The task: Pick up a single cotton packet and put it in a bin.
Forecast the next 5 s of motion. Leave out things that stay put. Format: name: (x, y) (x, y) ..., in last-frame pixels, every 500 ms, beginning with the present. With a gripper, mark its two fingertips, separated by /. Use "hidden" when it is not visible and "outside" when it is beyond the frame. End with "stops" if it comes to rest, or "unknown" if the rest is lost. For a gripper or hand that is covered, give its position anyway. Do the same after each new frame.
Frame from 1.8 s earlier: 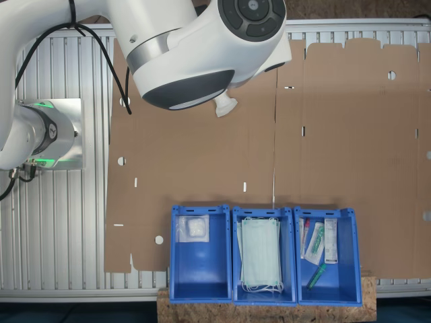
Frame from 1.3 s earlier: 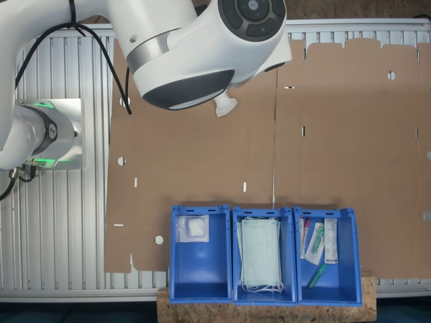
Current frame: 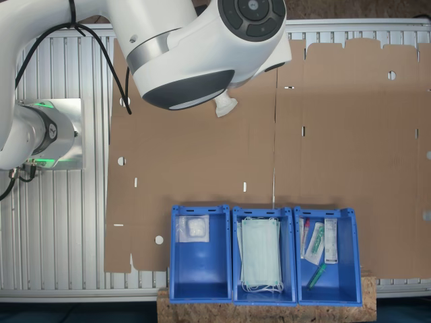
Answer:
gripper: (237, 79)/(198, 90) (237, 79)/(198, 90) (237, 79)/(198, 90) (237, 79)/(198, 90) (237, 79)/(198, 90) (237, 79)/(198, 90) (237, 79)/(198, 90) (237, 80)/(199, 91) (232, 86)/(196, 95) (232, 97)/(199, 106) (234, 102)/(202, 110)

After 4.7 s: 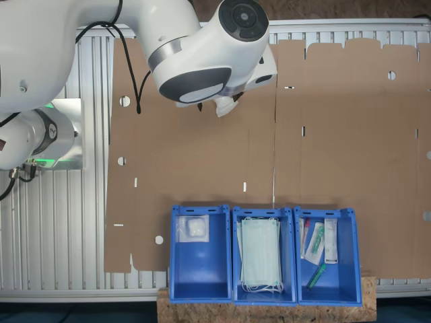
gripper: (234, 100)/(201, 108) (235, 102)/(203, 110) (236, 100)/(204, 107) (236, 93)/(205, 98) (240, 89)/(210, 93) (244, 88)/(214, 92) (240, 89)/(211, 93) (236, 97)/(208, 100) (235, 104)/(207, 106) (236, 105)/(208, 107) (234, 99)/(206, 102)

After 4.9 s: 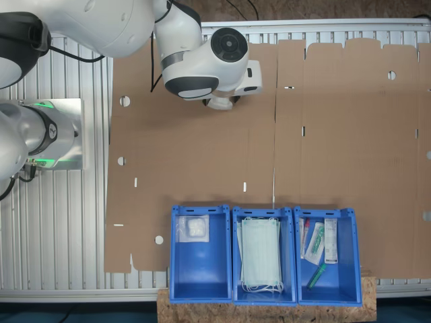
white cotton packet: (220, 96) (221, 95) (221, 95) (221, 95) (221, 95) (220, 95) (219, 95) (219, 95) (221, 90) (223, 81) (224, 87)
gripper: (235, 101)/(207, 103) (233, 96)/(205, 99) (233, 96)/(205, 99) (233, 96)/(205, 99) (233, 96)/(205, 99) (233, 96)/(205, 99) (225, 96)/(215, 97) (223, 96)/(217, 97) (225, 94)/(219, 94) (228, 81)/(223, 81) (230, 85)/(224, 85)

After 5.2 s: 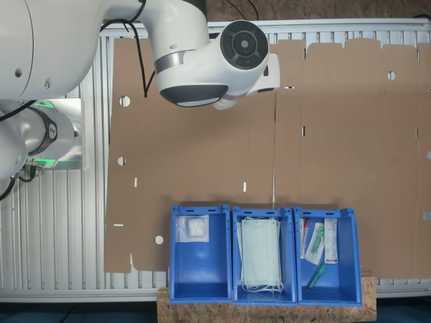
white cotton packet: (224, 94) hidden hidden hidden hidden (204, 257) stops
gripper: (229, 96)/(223, 96) (230, 132)/(223, 133) (231, 203)/(224, 202) (217, 240)/(210, 240) (206, 254)/(199, 254) (203, 258)/(196, 258) (203, 258)/(196, 259) (203, 258)/(196, 259) (206, 258)/(192, 259) (216, 258)/(182, 260) (218, 258)/(180, 260)

